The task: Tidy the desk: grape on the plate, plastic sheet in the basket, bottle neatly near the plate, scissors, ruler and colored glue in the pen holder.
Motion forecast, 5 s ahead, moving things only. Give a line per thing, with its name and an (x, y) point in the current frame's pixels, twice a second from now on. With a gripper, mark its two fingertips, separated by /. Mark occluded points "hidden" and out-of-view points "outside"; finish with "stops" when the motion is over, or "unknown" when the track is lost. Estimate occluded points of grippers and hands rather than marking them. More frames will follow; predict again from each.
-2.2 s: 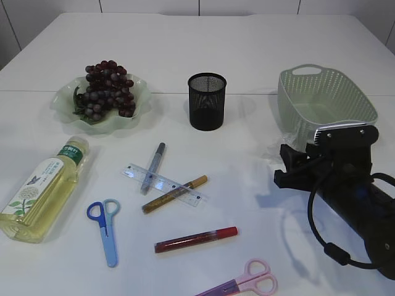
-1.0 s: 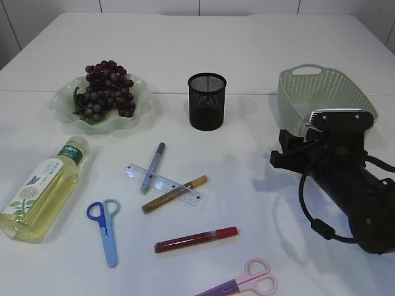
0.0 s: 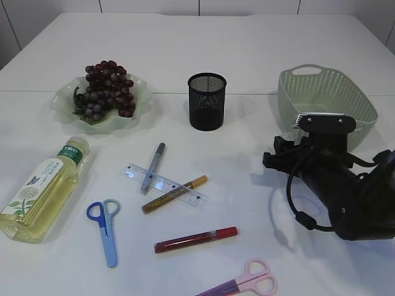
clear crumpled plastic sheet: (281, 150) hidden hidden hidden (280, 150) (278, 149) (276, 139) (274, 126) (272, 113) (320, 70) (343, 54)
robot's right gripper: (276, 145)/(300, 144) (273, 140)/(297, 140) (273, 140)/(297, 140) (274, 140)/(296, 140) (282, 144)/(288, 144) (284, 146)/(285, 146) (284, 149)/(285, 149) (275, 137)/(276, 136) (276, 105)/(277, 105) (322, 44)/(323, 44) (353, 27)/(354, 26)

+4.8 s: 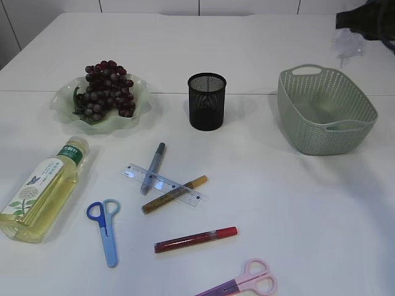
clear crumpled plastic sheet: (348, 44) (336, 69) (325, 93) (315, 113) hidden hidden hidden hidden hidden hidden hidden
robot's left gripper: outside outside outside outside outside outside outside outside/(31, 56) (17, 120)/(54, 119) (28, 158)/(63, 160) (33, 177)/(66, 180)
robot's right gripper: (353, 26)/(354, 26) (345, 32)/(346, 32) (339, 47)/(342, 46) (329, 49)/(349, 47) (325, 70)/(345, 70) (363, 115)/(385, 112) (373, 124)/outside (392, 89)/outside outside stops

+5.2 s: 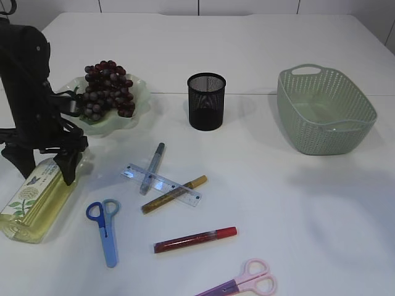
bottle of yellow tea: (45, 191) (45, 191) (45, 191) (42, 188) (34, 173) (24, 141) (20, 102) (29, 74) (48, 94) (66, 115) (72, 121)
robot's left gripper: (36, 177)/(69, 180) (36, 180)/(70, 183) (39, 183)/(70, 187) (43, 183)/(67, 186) (31, 174)/(57, 175) (17, 140)/(44, 139) (8, 96)/(35, 95) (17, 62)/(43, 62) (48, 96)/(71, 96) (65, 115)/(86, 116) (67, 117)/(88, 118)

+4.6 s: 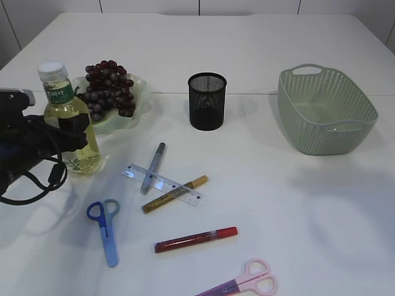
robot's left gripper: (66, 117)/(88, 118) (67, 117)/(89, 118) (65, 117)/(91, 118) (64, 117)/(92, 119) (52, 77)/(81, 79) (34, 56)/(66, 57) outside/(24, 52) outside outside (15, 190)/(57, 175) (66, 213)/(99, 202)
robot's right gripper: outside outside outside outside outside outside outside outside outside (387, 85)/outside (366, 106)/outside

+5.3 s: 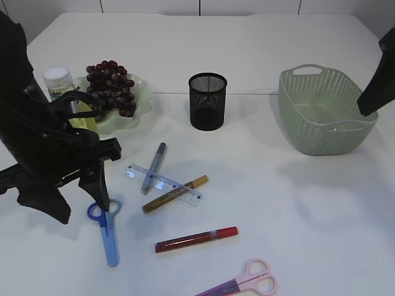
robot's left gripper: (71, 217)/(105, 207) (66, 218)/(100, 209) (84, 234)/(116, 225) (88, 245)/(119, 236) (88, 242)/(120, 233) (76, 243)/(108, 236) (90, 240)/(115, 233) (93, 249)/(118, 242) (100, 249)/(121, 243) (101, 249)/(120, 243) (99, 257)/(118, 252)

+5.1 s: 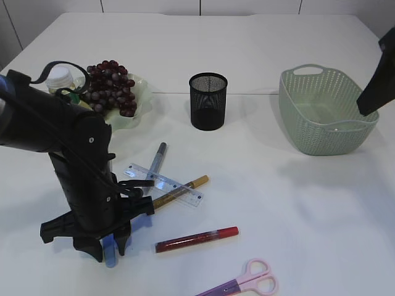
blue scissors: (106, 231) (106, 230) (107, 230) (105, 230) (102, 230) (103, 231) (113, 231) (114, 231) (114, 231) (113, 234) (113, 237)
robot's left gripper: (102, 255)/(120, 250) (105, 253)/(121, 248) (108, 252)/(119, 249) (93, 250)/(103, 250) (87, 249)/(97, 251) (88, 250)/(97, 252) (99, 251)/(110, 253) (103, 256)/(117, 257) (103, 258)/(117, 259) (106, 260)/(114, 260) (98, 269)/(106, 270)

